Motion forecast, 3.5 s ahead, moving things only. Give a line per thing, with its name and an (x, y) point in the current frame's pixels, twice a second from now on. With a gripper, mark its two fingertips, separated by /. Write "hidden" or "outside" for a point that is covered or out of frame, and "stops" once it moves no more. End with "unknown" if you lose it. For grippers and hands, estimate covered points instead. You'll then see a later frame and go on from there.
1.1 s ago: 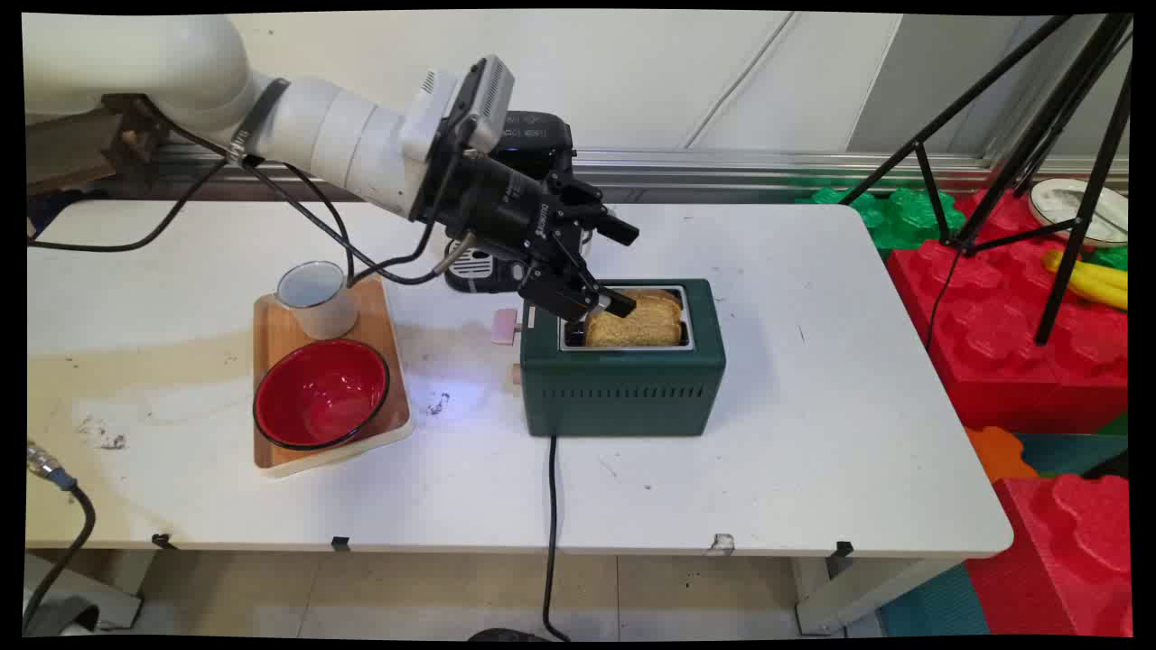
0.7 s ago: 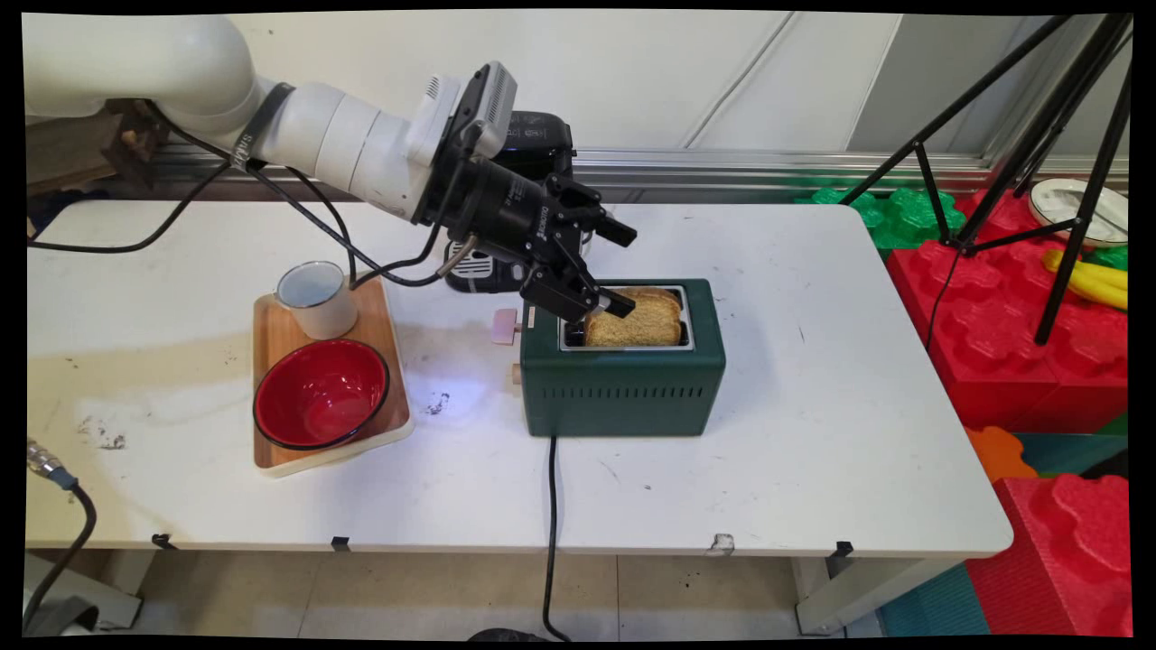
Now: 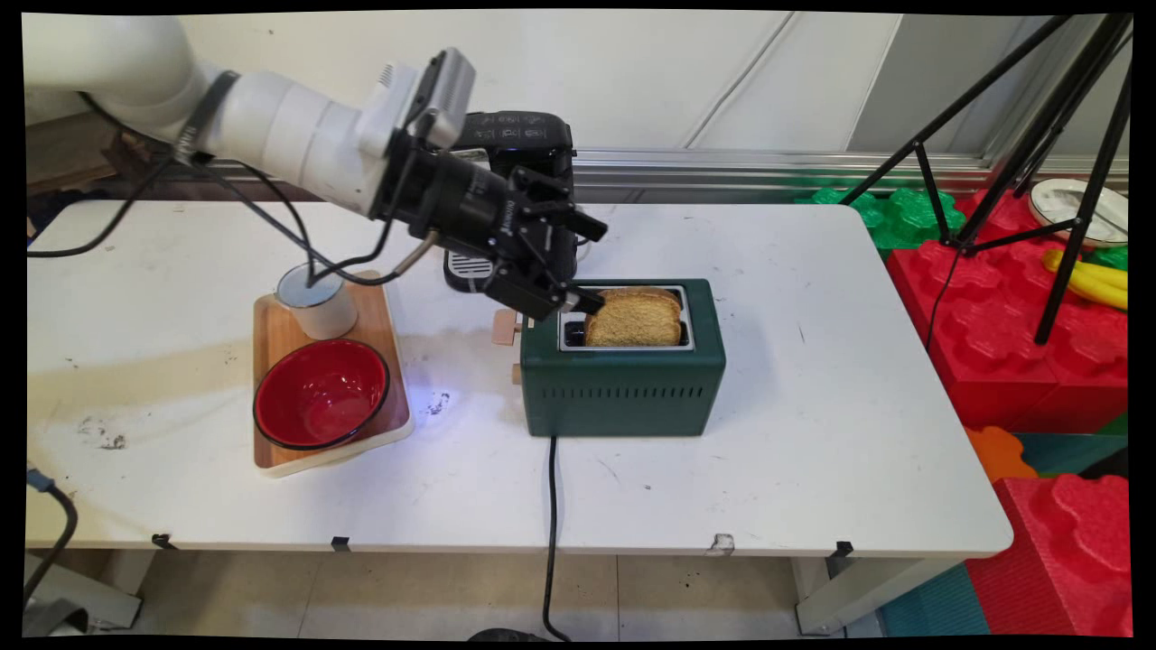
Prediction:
black robot gripper: (603, 233)/(600, 305) (545, 232)/(540, 306) (492, 240)/(481, 316) (465, 257)/(454, 322) (468, 287)/(463, 310) (486, 300)/(482, 307) (506, 310)/(503, 317) (520, 320)/(516, 328)

